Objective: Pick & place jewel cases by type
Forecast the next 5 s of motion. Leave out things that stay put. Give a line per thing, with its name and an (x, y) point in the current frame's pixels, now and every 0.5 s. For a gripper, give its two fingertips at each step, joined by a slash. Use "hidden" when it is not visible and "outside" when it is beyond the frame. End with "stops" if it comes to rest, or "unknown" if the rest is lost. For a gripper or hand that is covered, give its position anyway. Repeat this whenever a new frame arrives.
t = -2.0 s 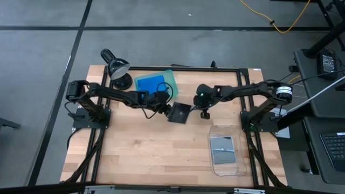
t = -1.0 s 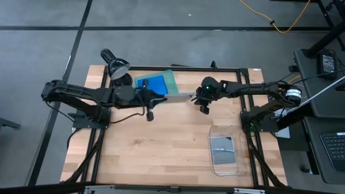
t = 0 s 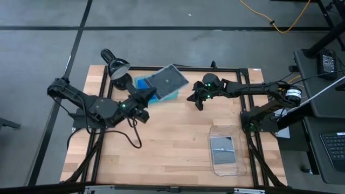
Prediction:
black jewel case: (166, 82) (173, 89) (176, 89) (175, 102) (174, 115) (176, 123) (185, 127) (206, 126) (221, 122) (223, 119) (224, 117)
robot's left gripper: (156, 88)/(156, 89) (163, 95)/(163, 96) (163, 94)/(164, 95) (154, 84)/(155, 85) (159, 108)/(159, 109) (162, 115)/(162, 116) (170, 122)/(170, 123) (194, 123)/(195, 123) (213, 122)/(213, 122) (212, 118)/(213, 118) (213, 114)/(213, 115)
robot's right gripper: (187, 99)/(187, 99) (187, 99)/(187, 98) (187, 98)/(187, 98) (187, 99)/(187, 98) (187, 99)/(187, 98) (186, 105)/(186, 104) (203, 104)/(203, 104) (226, 106)/(226, 106) (254, 104)/(254, 104) (253, 95)/(253, 95) (243, 101)/(243, 101)

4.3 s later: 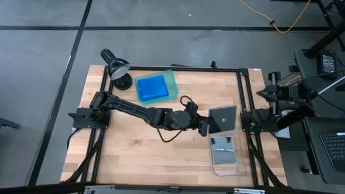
black jewel case: (223, 120) (223, 117) (224, 115) (225, 113) (226, 112) (232, 114) (243, 124) (247, 148) (237, 154) (231, 153) (229, 154)
robot's left gripper: (212, 119)/(213, 119) (213, 118)/(213, 118) (213, 113)/(214, 114) (214, 111)/(214, 112) (214, 110)/(215, 111) (205, 111)/(206, 113) (191, 95)/(192, 97) (193, 95)/(195, 97) (194, 102)/(196, 104) stops
robot's right gripper: (256, 95)/(256, 95) (247, 103)/(247, 103) (243, 102)/(241, 98) (241, 110)/(237, 106) (236, 111)/(235, 110) (241, 107)/(241, 107) (251, 120)/(250, 119) (253, 144)/(252, 143) (236, 146)/(235, 145) (232, 145)/(231, 144) (228, 146)/(227, 146)

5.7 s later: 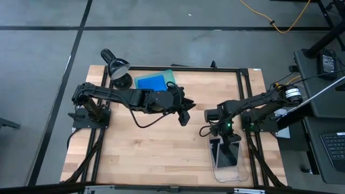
black jewel case: (227, 154) (226, 155) (224, 162) stops
robot's left gripper: (194, 101)/(195, 104) (194, 102)/(195, 104) (194, 102)/(195, 104) (192, 105)/(193, 108) (158, 88)/(160, 90) (146, 92)/(146, 92) (142, 102)/(142, 102) (137, 100)/(137, 100) (137, 98)/(137, 98) (138, 109)/(138, 110) (139, 107)/(139, 108)
robot's right gripper: (226, 147)/(226, 146) (225, 146)/(223, 144) (219, 136)/(215, 132) (230, 105)/(228, 97) (256, 86)/(257, 83) (248, 90)/(248, 90) (259, 83)/(259, 83) (260, 83)/(260, 83) (259, 86)/(259, 86) (257, 94)/(257, 94) (230, 114)/(230, 114)

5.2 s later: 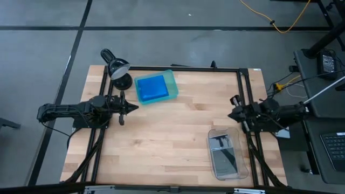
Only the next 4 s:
robot's right gripper: (228, 116)/(227, 116) (216, 109)/(216, 109) stops

